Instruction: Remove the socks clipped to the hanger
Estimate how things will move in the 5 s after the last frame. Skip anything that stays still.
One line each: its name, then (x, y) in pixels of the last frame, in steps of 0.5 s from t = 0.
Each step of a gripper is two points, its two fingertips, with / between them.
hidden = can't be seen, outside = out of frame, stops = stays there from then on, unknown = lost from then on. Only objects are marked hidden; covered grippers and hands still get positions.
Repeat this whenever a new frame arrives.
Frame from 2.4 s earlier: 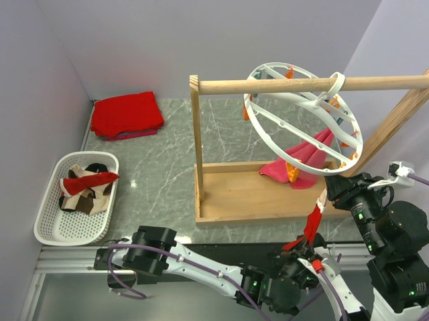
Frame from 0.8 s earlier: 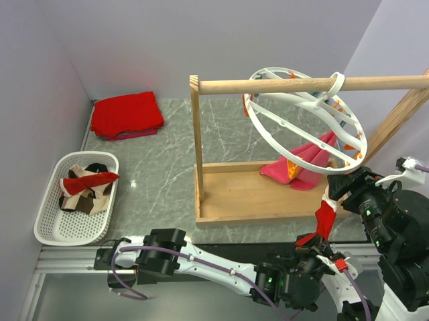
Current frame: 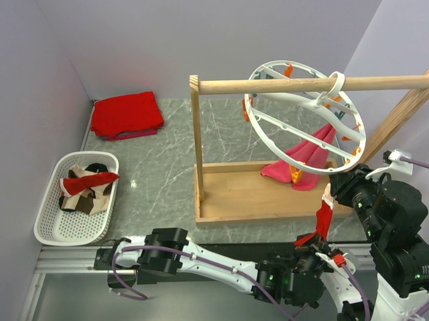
red Christmas sock: (323, 219) (321, 221) (323, 219) (309, 223) (294, 229) (283, 238) (289, 231) (295, 226) (297, 228) (298, 233) (298, 237)
pink socks: (304, 160) (304, 163) (303, 162) (304, 163) (306, 165) (306, 167) (307, 169) stops
robot's left gripper: (322, 232)/(322, 232) (319, 231)/(319, 231) (326, 230)/(326, 230) (311, 234)/(311, 234) (294, 235)/(294, 235) (283, 245)/(283, 245) (286, 234)/(286, 234) (291, 243)/(291, 243) (292, 246)/(292, 246) (292, 251)/(292, 251) (292, 253)/(292, 254)
robot's right gripper: (332, 173)/(339, 175) (328, 174)/(348, 180) (323, 173)/(339, 177) (305, 174)/(328, 176) (297, 178)/(318, 173) (297, 187)/(312, 177) (317, 196)/(326, 183) (333, 186)/(337, 178) (334, 182)/(339, 178) (322, 187)/(330, 179) (316, 181)/(322, 171)

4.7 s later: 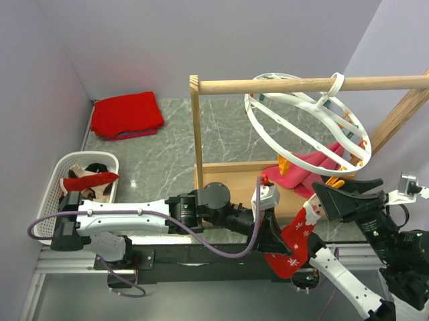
pink socks: (308, 172) (308, 173) (309, 173) (309, 173) (309, 174) (310, 176) (310, 176) (310, 177) (311, 180) (312, 182) (313, 183)
robot's left gripper: (292, 253)/(292, 253) (292, 253)/(292, 253) (293, 252)/(293, 252) (293, 252)/(293, 252) (293, 252)/(293, 252) (293, 252)/(293, 252) (293, 260)/(293, 260) (292, 266)/(292, 266) (292, 265)/(292, 265) (292, 257)/(292, 257) (293, 255)/(293, 256)
robot's right gripper: (315, 182)/(323, 173) (326, 186)/(330, 175) (331, 189)/(334, 178) (335, 186)/(337, 177) (338, 184)/(339, 178) (336, 181)/(336, 179) (334, 187)/(336, 178) (324, 185)/(324, 172) (327, 185)/(326, 174) (336, 191)/(334, 180) (342, 191)/(339, 178)

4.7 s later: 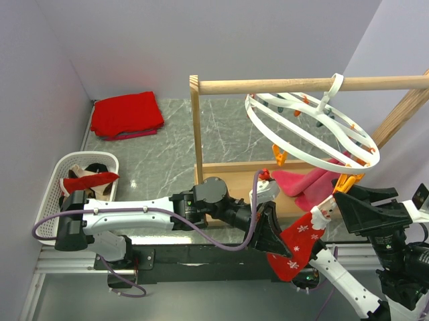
red Christmas sock: (302, 239) (303, 237) (303, 238) (265, 244) (210, 207) (152, 182) (105, 174) (95, 177) (93, 179) (88, 182) (88, 182)
robot's left gripper: (292, 255)/(292, 255) (294, 256)/(294, 256) (294, 257)/(294, 257) (284, 244)/(284, 244) (210, 198)/(211, 198) (150, 167)/(150, 167) (86, 162)/(86, 162) (81, 190)/(84, 166) (111, 160)/(122, 139) (174, 180)/(188, 173) (184, 190)/(186, 192)
robot's right gripper: (338, 193)/(335, 180) (345, 187)/(342, 176) (345, 175)/(345, 174) (340, 173)/(340, 172) (324, 179)/(328, 174) (322, 184)/(329, 179) (315, 188)/(323, 184) (315, 191)/(323, 186) (300, 193)/(310, 189) (256, 200)/(265, 198) (251, 187)/(256, 188)

